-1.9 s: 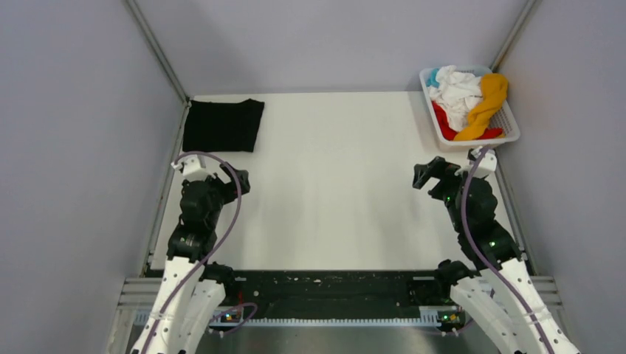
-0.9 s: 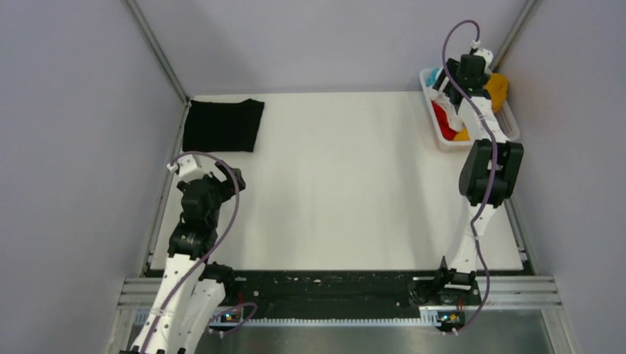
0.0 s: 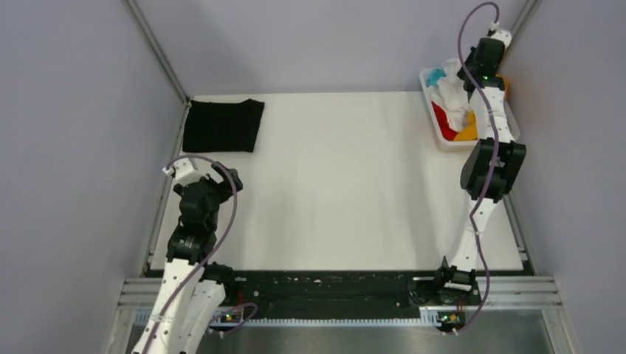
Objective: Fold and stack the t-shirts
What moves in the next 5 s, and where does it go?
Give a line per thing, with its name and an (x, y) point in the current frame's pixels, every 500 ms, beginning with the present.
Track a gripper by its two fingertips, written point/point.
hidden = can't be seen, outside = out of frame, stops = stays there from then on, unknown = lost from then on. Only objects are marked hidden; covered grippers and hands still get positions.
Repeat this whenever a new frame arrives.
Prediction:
white t-shirt: (455, 91) (482, 49) (349, 113) (329, 175) (341, 182) (342, 182) (342, 182) (343, 186) (343, 188) (344, 186) (351, 172)
robot's left gripper: (209, 183)/(234, 170) (215, 183)/(239, 170) (229, 193)/(251, 181) (228, 202)/(250, 188) (246, 218)/(267, 203) (258, 232)/(277, 216) (257, 231)/(276, 215) (277, 228)/(298, 218) (296, 228)/(313, 224) (310, 231)/(310, 231) (287, 157)/(287, 157)
robot's right gripper: (466, 69)/(466, 69) outside (352, 22)/(353, 21) (385, 142)/(390, 143) (364, 180)/(388, 179) (325, 220)/(340, 215) (343, 207)/(344, 207) (421, 192)/(421, 193) (425, 198)/(426, 198) (425, 199)/(425, 199) (431, 160)/(431, 160)

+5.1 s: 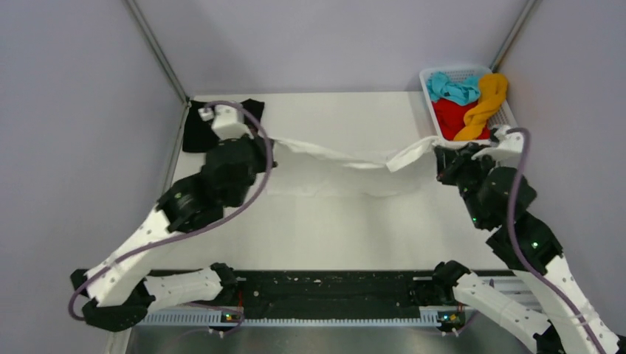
white t-shirt: (352, 170) (335, 149) (324, 113) (328, 123) (334, 151) (337, 168) (338, 167) (340, 163) (340, 167) stops
robot's left gripper: (270, 140)/(270, 140) (224, 74)/(224, 74) (234, 30)/(234, 30) (237, 45)/(237, 45) (249, 209)/(266, 203) (249, 198)/(272, 186) (278, 211)/(299, 200) (270, 211)/(290, 197) (260, 218)/(282, 205) stops
robot's right gripper: (438, 146)/(439, 146) (463, 61)/(463, 61) (409, 26)/(410, 26) (431, 59)/(432, 59) (386, 213)/(400, 214) (376, 192)/(405, 194) (379, 200)/(407, 199) (446, 190)/(470, 211) (424, 182)/(447, 198) (373, 209)/(398, 215) (372, 261)/(399, 264)

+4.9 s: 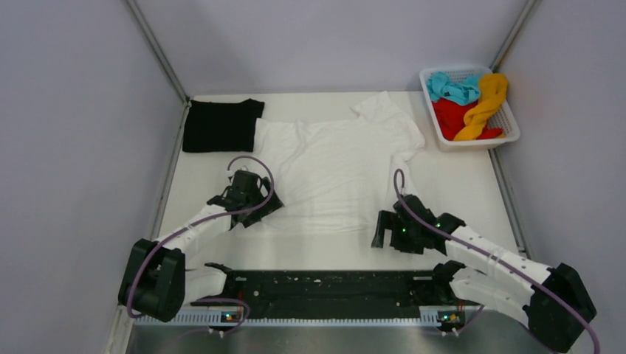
white t-shirt: (339, 170) (339, 171) (339, 173) (338, 174) (337, 175) (337, 176) (336, 176) (336, 176) (336, 177) (336, 178) (338, 184)
robot's left gripper: (260, 218)/(282, 205) (258, 220)/(281, 207) (259, 220)/(281, 207) (257, 222)/(280, 208) (252, 224)/(275, 210) (232, 235)/(249, 219) (234, 241)/(243, 232) (233, 233)/(238, 228) (239, 221)/(239, 221) (241, 228)/(241, 228) (241, 238)/(241, 238)
robot's right gripper: (372, 244)/(399, 249) (366, 240)/(394, 240) (365, 222)/(393, 222) (356, 254)/(379, 250) (356, 252)/(380, 245) (384, 234)/(413, 241) (390, 237)/(419, 246) (394, 240)/(421, 249) (393, 253)/(414, 259) (403, 257)/(403, 258) (402, 274)/(402, 274)

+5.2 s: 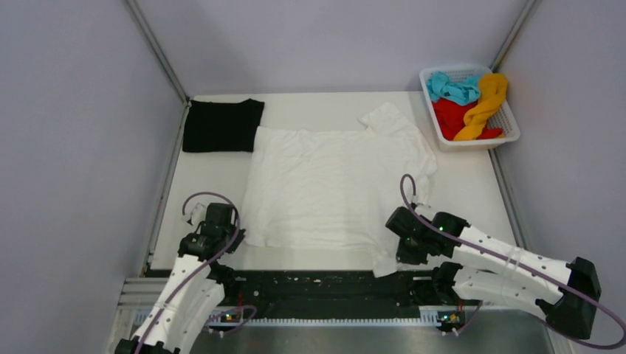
white t-shirt: (338, 187) (340, 179) (340, 170) (340, 168) (340, 168) (340, 168) (340, 168) (341, 168) (343, 169) (342, 174) (338, 179)
robot's left gripper: (242, 237)/(242, 237) (242, 200)/(242, 200) (242, 184)/(242, 184) (239, 182)/(244, 176) (238, 181)/(258, 163) (261, 197)/(280, 180) (258, 196)/(278, 181) (251, 198)/(272, 183) (250, 198)/(271, 183) (240, 209)/(263, 195) (235, 221)/(258, 206)
robot's right gripper: (400, 259)/(401, 259) (400, 214)/(401, 214) (402, 191)/(402, 191) (399, 176)/(402, 176) (378, 162)/(404, 167) (368, 183)/(390, 190) (364, 139)/(388, 145) (415, 200)/(437, 211) (413, 221)/(414, 221) (433, 214)/(433, 214) (427, 207)/(450, 217)

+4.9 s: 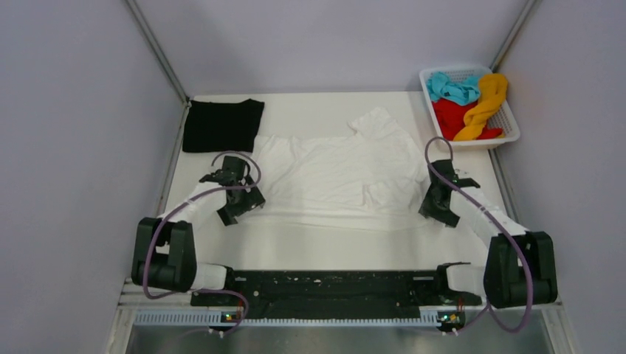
white t-shirt: (338, 179) (337, 179) (338, 183) (343, 197) (340, 212) stops
robot's left gripper: (237, 221)/(260, 207) (257, 192)/(280, 178) (272, 199)/(295, 187) (278, 213)/(300, 202) (264, 234)/(287, 221) (235, 170)/(258, 155) (237, 168)/(252, 159) (245, 167)/(251, 164) (254, 167)/(254, 167) stops
robot's right gripper: (428, 216)/(447, 224) (391, 189)/(418, 195) (378, 187)/(403, 193) (388, 208)/(412, 219) (392, 217)/(417, 229) (393, 161)/(421, 169) (393, 149)/(420, 156) (392, 139)/(419, 145) (380, 128)/(403, 130) (380, 134)/(388, 134) (389, 141)/(389, 141)

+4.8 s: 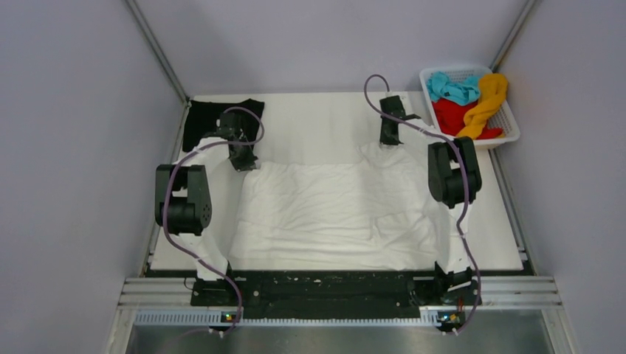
white t-shirt: (340, 211) (338, 213) (336, 225) (335, 230) (335, 231) (335, 231) (332, 219) (332, 181) (332, 176) stops
robot's left gripper: (255, 168)/(255, 168) (252, 172)/(252, 172) (240, 194)/(240, 194) (236, 201)/(236, 201) (222, 213)/(240, 199) (247, 197)/(267, 182) (262, 215)/(284, 202) (289, 224)/(310, 211) (314, 227)/(335, 216) (308, 230)/(332, 221) (276, 242)/(300, 235)
robot's right gripper: (387, 142)/(388, 142) (393, 142)/(393, 142) (416, 181)/(417, 181) (422, 212)/(423, 212) (416, 233)/(434, 240) (383, 220)/(407, 231) (381, 210)/(403, 227) (347, 121)/(367, 129) (322, 113)/(339, 117) (328, 116)/(349, 120) (344, 197)/(369, 193)

